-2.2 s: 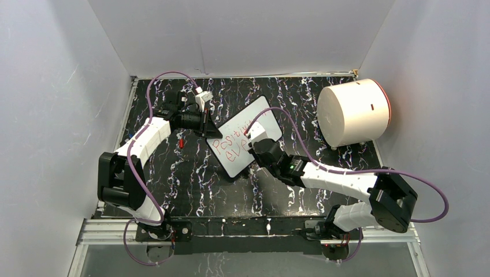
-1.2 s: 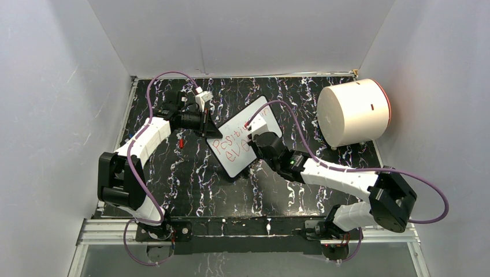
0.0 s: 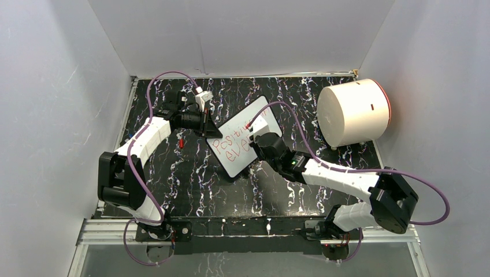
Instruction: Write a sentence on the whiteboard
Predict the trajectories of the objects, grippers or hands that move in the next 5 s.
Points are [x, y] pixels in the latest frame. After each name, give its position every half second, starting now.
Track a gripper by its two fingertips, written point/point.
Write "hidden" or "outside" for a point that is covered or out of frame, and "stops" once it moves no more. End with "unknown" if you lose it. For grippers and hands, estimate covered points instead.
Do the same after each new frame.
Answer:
red-ink marker: [256, 146] [258, 149] [261, 146] [261, 143] [260, 142] [260, 144] [260, 147] [262, 149] [270, 150] [276, 150] [276, 152]
robot's left gripper: [222, 136]/[223, 136] [222, 136]/[223, 136] [222, 136]/[223, 136] [222, 136]/[223, 136] [222, 136]/[223, 136] [222, 136]/[223, 136] [222, 136]/[223, 136] [222, 136]/[223, 136] [222, 136]/[222, 137] [219, 137]/[220, 138] [214, 121]/[222, 124]
robot's right gripper: [256, 143]/[258, 142] [260, 148]/[262, 147] [263, 144]/[265, 143] [260, 139]/[262, 138] [259, 140]/[261, 139] [259, 143]/[261, 142] [260, 151]/[262, 150] [260, 154]/[262, 153] [270, 151]/[272, 150] stops

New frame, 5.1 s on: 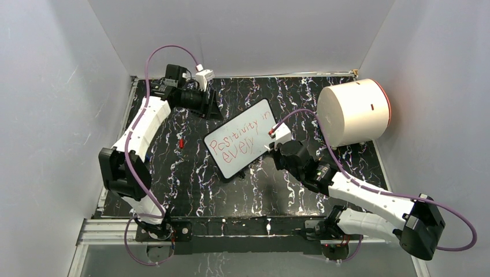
small whiteboard: [243, 138] [243, 139] [243, 140] [237, 147] stops
red-ink marker: [276, 152] [276, 152] [276, 152] [272, 155] [267, 158] [264, 158] [262, 158] stops
robot's left gripper: [216, 116]/[224, 119] [240, 115]/[246, 117] [242, 119]/[243, 120] [238, 127]/[238, 127] stops
robot's right gripper: [271, 152]/[273, 151] [272, 151]/[274, 150] [272, 151]/[274, 150] [268, 155]/[270, 154] [263, 156]/[265, 155] [262, 154]/[264, 153] [260, 155]/[262, 153] stops

